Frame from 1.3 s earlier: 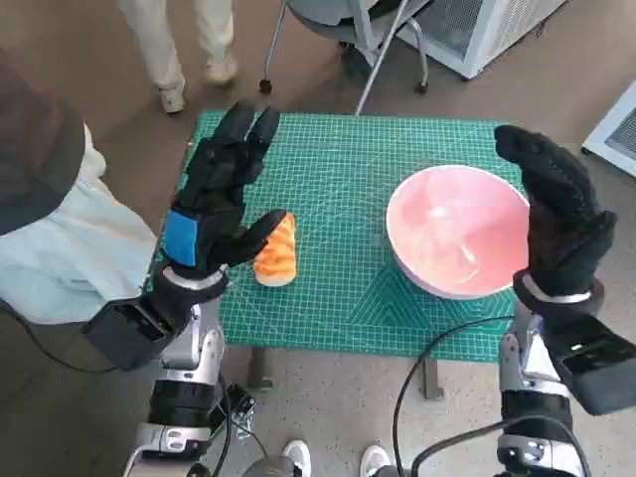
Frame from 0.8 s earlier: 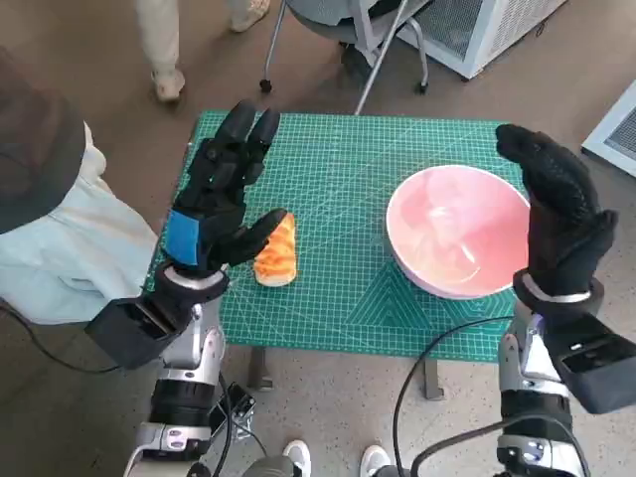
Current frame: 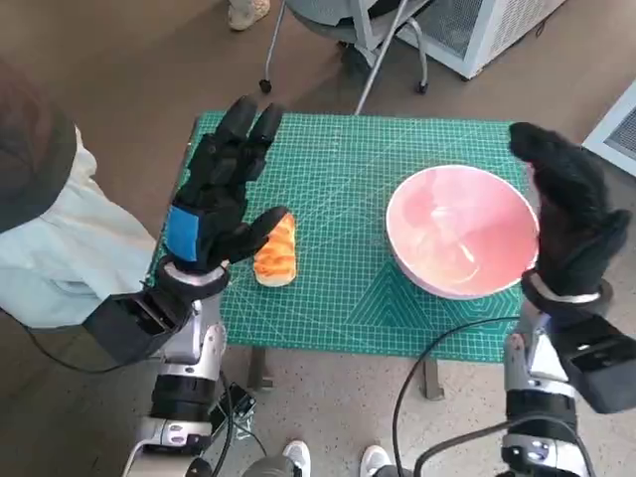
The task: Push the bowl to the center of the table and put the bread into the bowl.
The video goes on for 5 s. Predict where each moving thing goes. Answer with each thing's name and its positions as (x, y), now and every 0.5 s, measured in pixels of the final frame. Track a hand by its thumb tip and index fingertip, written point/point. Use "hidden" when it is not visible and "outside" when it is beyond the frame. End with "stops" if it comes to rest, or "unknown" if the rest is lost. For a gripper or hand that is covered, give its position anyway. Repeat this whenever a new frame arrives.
pink bowl: (461, 232) (461, 232) (461, 232) (461, 232) (452, 232) (421, 229) (387, 221) (377, 221) stops
left robot hand: (284, 209)/(277, 105) (283, 207)/(275, 104) (282, 206)/(272, 103) (280, 205)/(269, 102) (273, 209)/(262, 105) (265, 215)/(251, 113) (258, 220)/(241, 119) (254, 226)/(238, 130) (247, 240)/(250, 159) (238, 252)/(272, 193) (233, 258)/(280, 221)
right robot hand: (626, 213)/(514, 127) (622, 211)/(536, 149) (618, 208)/(558, 171) (609, 207)/(569, 190) (582, 204)/(540, 189) (563, 190)/(518, 174) (539, 175)/(492, 158) (540, 160)/(493, 145) (572, 134)/(517, 108) (593, 132)/(519, 82) (606, 162)/(511, 97)

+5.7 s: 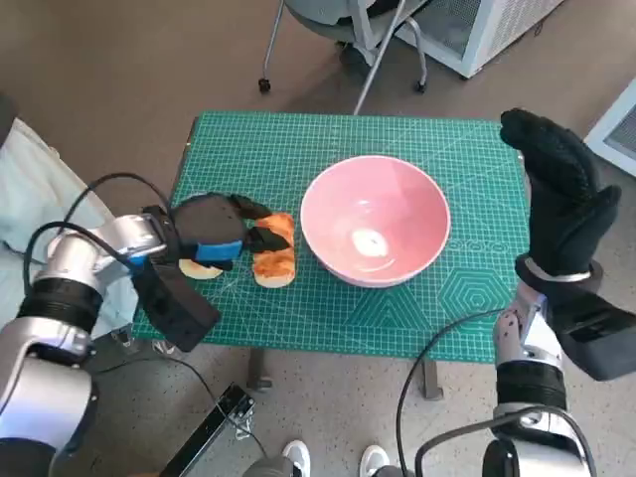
long striped bread: (274, 248) (280, 248) (288, 250) (294, 252) (290, 249) (275, 237) (271, 196) (283, 158) (318, 163) (374, 206) (373, 219)
left robot hand: (235, 264)/(289, 244) (247, 269)/(301, 250) (261, 272)/(316, 255) (273, 270)/(324, 259) (270, 268)/(311, 256) (254, 261)/(297, 239) (248, 229)/(289, 197) (260, 202)/(298, 163) (292, 206)/(334, 168) (346, 239)/(393, 209) (346, 252)/(395, 219)
right robot hand: (617, 188)/(507, 113) (612, 191)/(503, 116) (607, 196)/(501, 121) (605, 200)/(500, 126) (606, 201)/(501, 127) (605, 199)/(501, 127) (600, 198)/(497, 128) (593, 197)/(491, 130) (594, 197)/(492, 130) (600, 199)/(497, 129) (603, 201)/(497, 128)

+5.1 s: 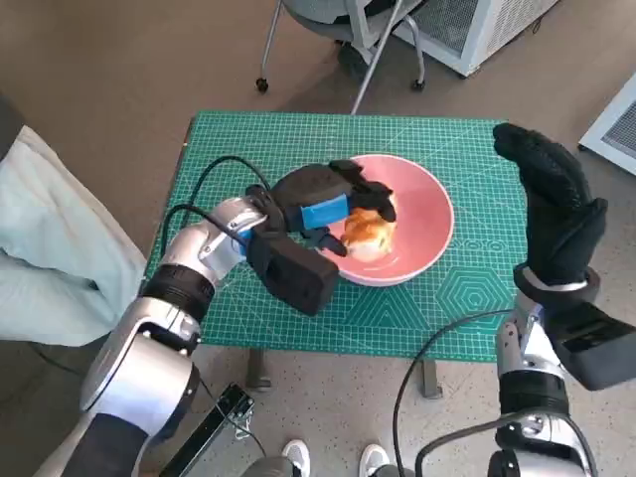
long striped bread: (372, 221) (404, 235) (362, 232) (367, 233) stops
round bread bun: hidden (205, 250) (205, 250) (205, 250) (205, 250) (205, 250) (205, 250) (203, 249) (207, 227) (245, 198) (317, 202)
left robot hand: (345, 253)/(395, 220) (345, 244)/(410, 181) (281, 229)/(328, 138) (205, 259)/(240, 174) (198, 268)/(228, 185) (200, 276)/(229, 203) (201, 278)/(234, 218) (202, 275)/(233, 225) (207, 251)/(237, 210) (242, 225)/(278, 185) (309, 227)/(353, 193)
right robot hand: (603, 201)/(497, 128) (602, 203)/(497, 132) (600, 204)/(495, 133) (600, 200)/(493, 132) (592, 193)/(484, 131) (594, 191)/(484, 129) (600, 191)/(489, 127) (600, 193)/(489, 129) (598, 193)/(487, 130) (592, 192)/(482, 132) (591, 191)/(479, 131)

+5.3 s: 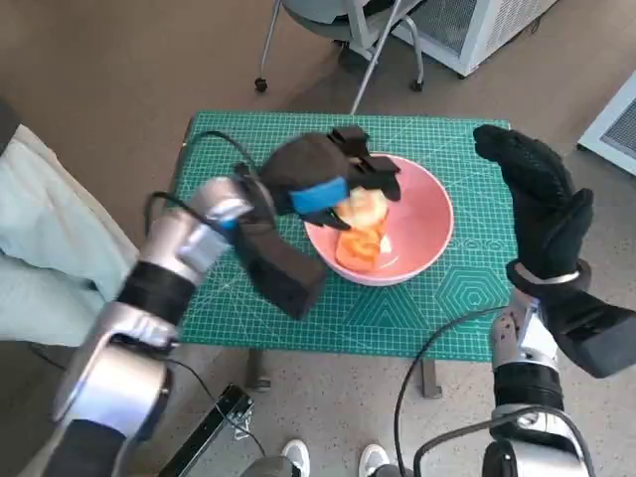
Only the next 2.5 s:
round bread bun: (361, 205) (363, 224) (377, 240) (400, 231) stops
left robot hand: (349, 228)/(399, 198) (345, 246)/(405, 204) (357, 241)/(416, 180) (345, 193)/(355, 106) (308, 192)/(311, 106) (286, 191)/(285, 106)
right robot hand: (589, 191)/(477, 130) (592, 198)/(482, 134) (591, 200)/(483, 133) (593, 198)/(481, 125) (588, 185)/(474, 110) (585, 178)/(470, 100)

